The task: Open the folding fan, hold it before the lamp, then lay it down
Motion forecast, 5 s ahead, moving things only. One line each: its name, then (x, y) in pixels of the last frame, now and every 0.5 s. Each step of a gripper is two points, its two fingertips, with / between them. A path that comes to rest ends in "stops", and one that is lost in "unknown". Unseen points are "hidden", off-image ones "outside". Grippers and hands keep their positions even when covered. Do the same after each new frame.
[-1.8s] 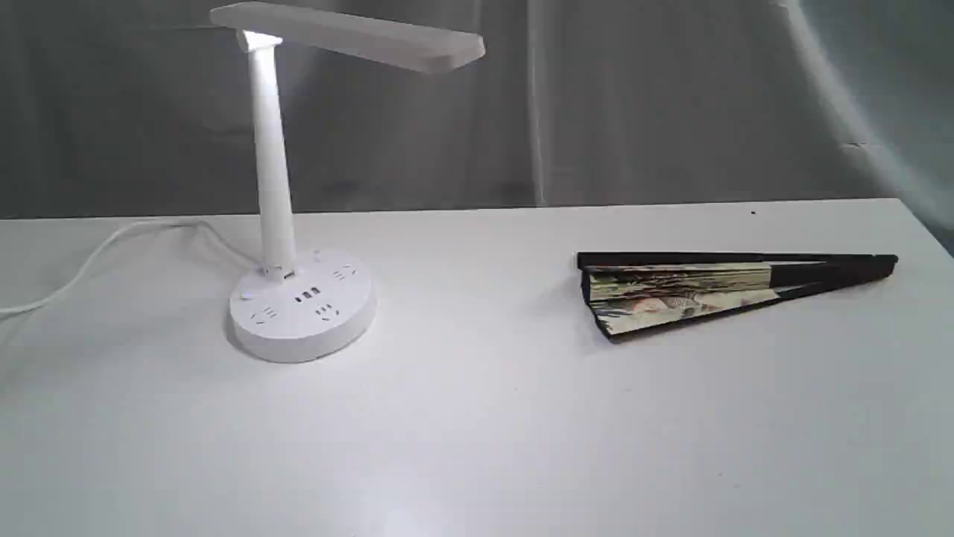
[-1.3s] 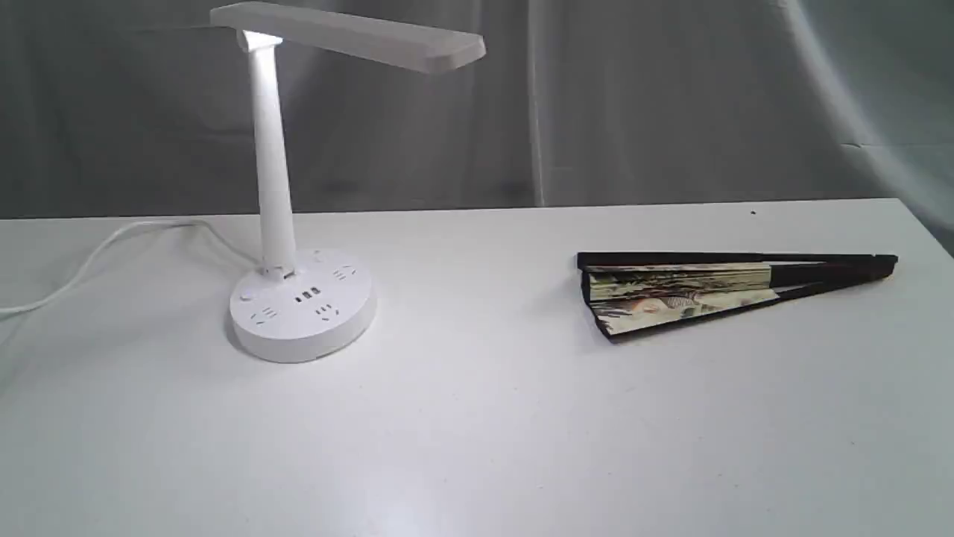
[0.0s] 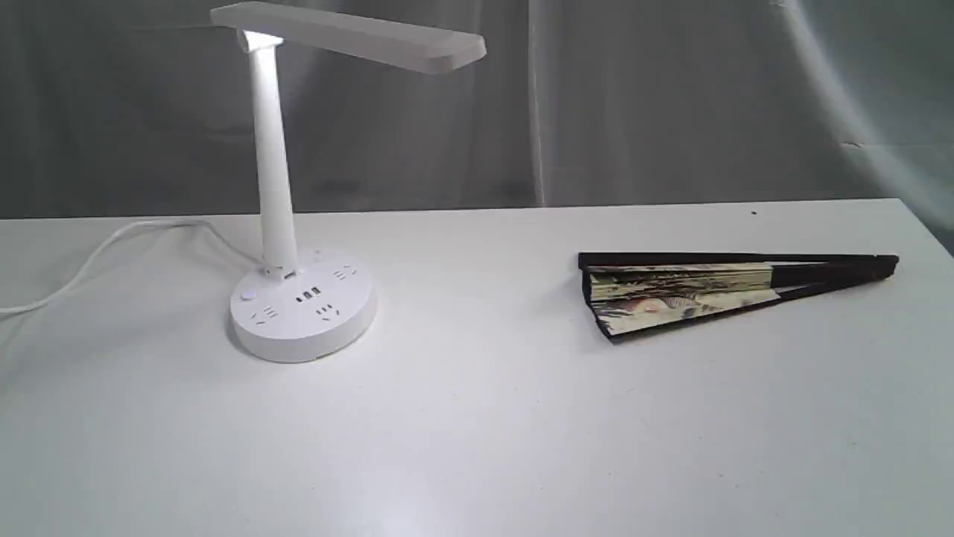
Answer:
robot's left gripper: outside outside outside outside (273, 341)/(273, 341) (546, 291)/(546, 292) (653, 247)/(653, 247) (635, 279)/(635, 279) (610, 299)/(610, 299) (606, 284)/(606, 284) (600, 289)/(600, 289)
robot's right gripper: outside outside outside outside outside outside outside outside outside outside (797, 159)/(797, 159)

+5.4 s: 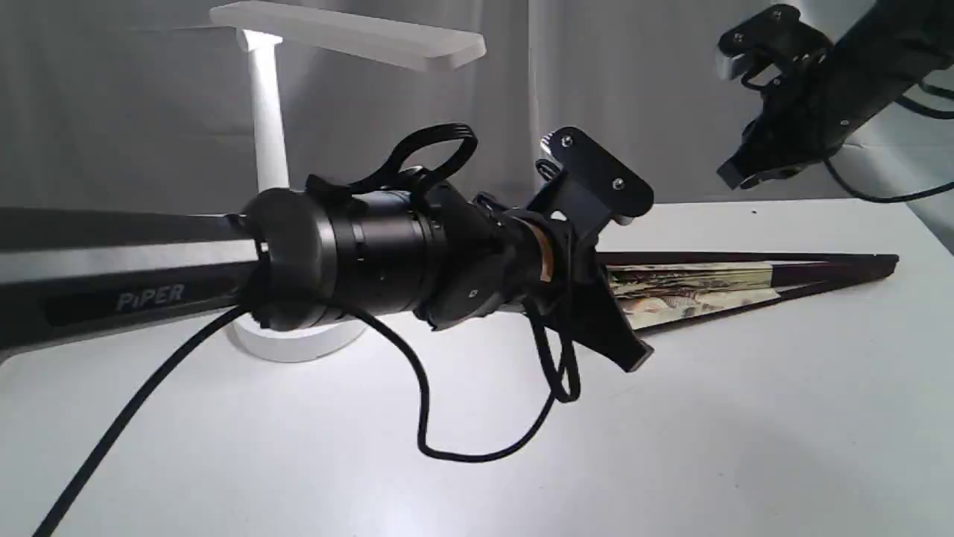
painted folding fan: (713, 288) (713, 288) (714, 286) (726, 293) (734, 302) (707, 293) (662, 268) (660, 260) (652, 253) stops
robot's left gripper: (599, 290)/(600, 290) (599, 290)/(600, 290) (599, 290)/(600, 290) (600, 289)/(600, 290) (602, 287)/(602, 287) (537, 271)/(537, 271) (508, 232)/(510, 232) (497, 207)/(521, 193) (469, 196)/(538, 139) (468, 199)/(518, 127) (473, 205)/(501, 159)
robot's right gripper: (729, 190)/(745, 179) (647, 244)/(682, 210) (644, 277)/(679, 243) (665, 306)/(693, 269) (671, 294)/(685, 281) (641, 273)/(648, 269) (611, 220)/(618, 217) (608, 215)/(615, 212) (577, 215)/(583, 209) stops

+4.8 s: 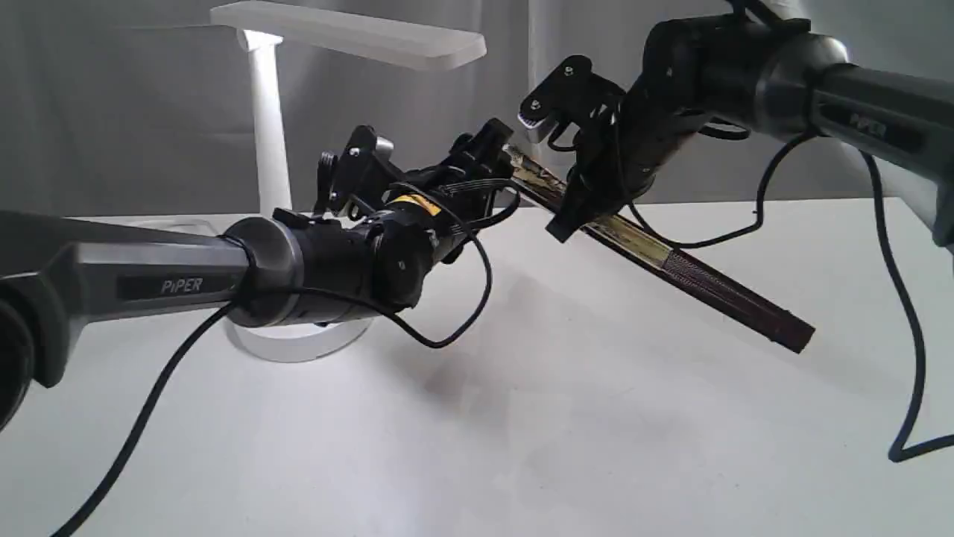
painted folding fan: (650, 254) (639, 254) (629, 254) (618, 255) (607, 263) (600, 273) (604, 280) (616, 283) (619, 305) (627, 313) (627, 306)
robot's left gripper: (472, 207)/(505, 153) (478, 207)/(505, 163) (481, 217)/(508, 167) (486, 220)/(507, 184) (497, 201)/(498, 200) (498, 199)/(498, 198) (499, 201)/(500, 200) (535, 198)/(536, 198) (549, 210)/(549, 210) (564, 203)/(564, 202) (557, 203)/(557, 203)
robot's right gripper: (577, 210)/(582, 204) (570, 211)/(575, 205) (549, 214)/(555, 208) (549, 215)/(554, 209) (545, 219)/(550, 214) (528, 239)/(562, 202) (577, 182)/(618, 145) (667, 156)/(710, 147) (609, 193)/(647, 200) (597, 179)/(630, 192) (602, 163)/(609, 168)

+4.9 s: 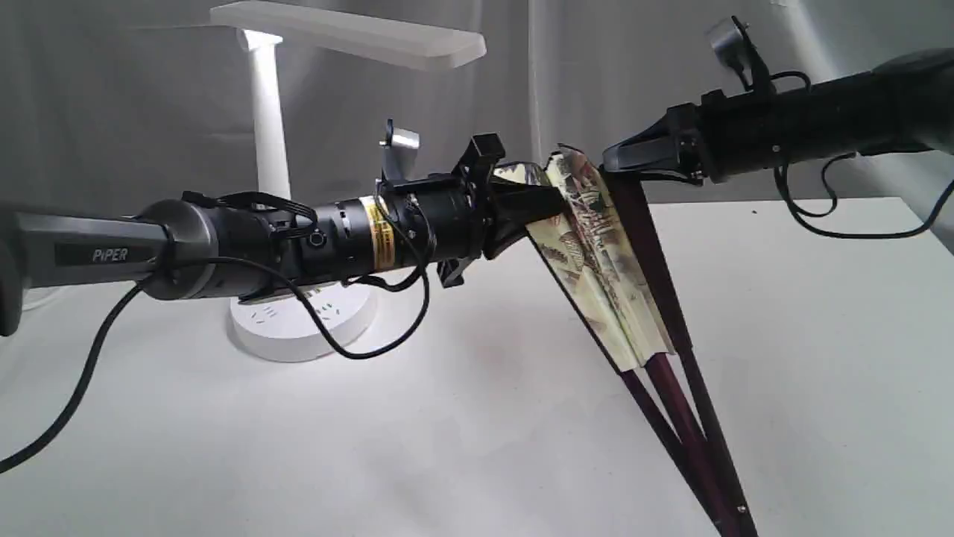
painted folding fan: (630, 310) (613, 288) (595, 266) (578, 247) (564, 244) (550, 242) (547, 238) (561, 231) (575, 225) (599, 217) (612, 214)
robot's left gripper: (562, 202)/(562, 201) (552, 204)/(552, 203) (534, 164)/(534, 163) (502, 124)/(503, 124) (490, 117)/(490, 117) (486, 113)/(487, 112) (488, 118)/(488, 117) (488, 133)/(489, 132) (477, 155)/(478, 151) (488, 168)/(488, 167) (494, 181)/(494, 180)
robot's right gripper: (602, 164)/(610, 170) (604, 171)/(612, 177) (596, 177)/(629, 199) (566, 183)/(597, 205) (545, 200)/(560, 209) (540, 190)/(553, 199) (563, 182)/(574, 191) (590, 175)/(599, 183) (604, 172)/(611, 181) (639, 163)/(645, 171) (666, 155)/(672, 163)

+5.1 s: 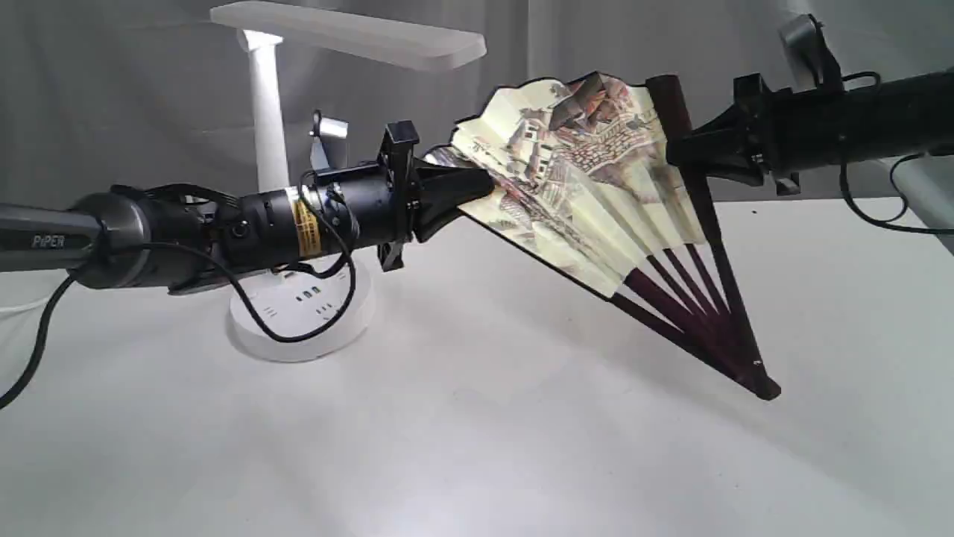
painted folding fan: (614, 213) (608, 213) (608, 214) (612, 216) (610, 217) (603, 221) (599, 225) (596, 222) (586, 224) (575, 228) (563, 240)
robot's left gripper: (490, 186)/(490, 185) (480, 191)/(480, 190) (478, 216)/(478, 215) (479, 218)/(479, 217) (475, 236)/(475, 235) (459, 246)/(459, 245) (455, 259)/(455, 258) (449, 256)/(449, 254) (442, 280)/(442, 279) (430, 294)/(430, 293) (426, 356)/(427, 354)
robot's right gripper: (666, 155)/(672, 163) (666, 155)/(671, 163) (666, 158)/(671, 165) (691, 151)/(696, 160) (697, 152)/(702, 160) (696, 152)/(701, 160) (697, 152)/(702, 160) (703, 149)/(708, 157) stops

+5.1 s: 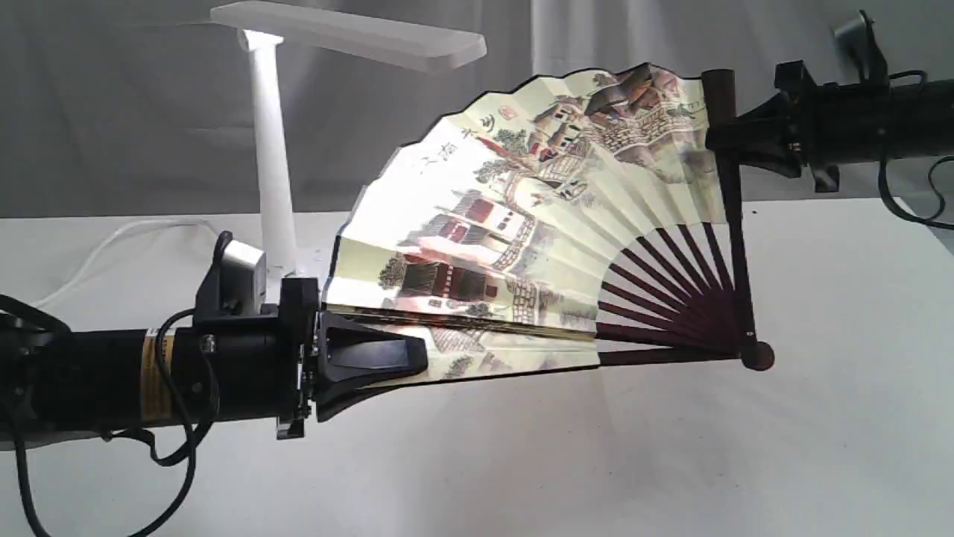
painted folding fan: (560, 243) (549, 249) (537, 255) (506, 249) (486, 251) (471, 259) (461, 268) (451, 283) (445, 281) (432, 265) (418, 248)
robot's left gripper: (426, 358)/(427, 356) (422, 382)/(423, 381) (418, 411)/(418, 410) (402, 391)/(403, 389) (390, 407)/(390, 406) (385, 433)/(386, 431) (384, 440)/(385, 439) (380, 460)/(381, 458) (372, 474)/(373, 472) (344, 447)/(344, 445) (333, 434)/(333, 432)
robot's right gripper: (707, 141)/(712, 149) (708, 139)/(713, 147) (709, 138)/(714, 146) (711, 129)/(716, 139) (707, 129)/(712, 139) (707, 130)/(712, 140) (708, 133)/(713, 143) (704, 140)/(709, 151) (699, 145)/(704, 156) (691, 112)/(693, 125) (695, 86)/(696, 99)

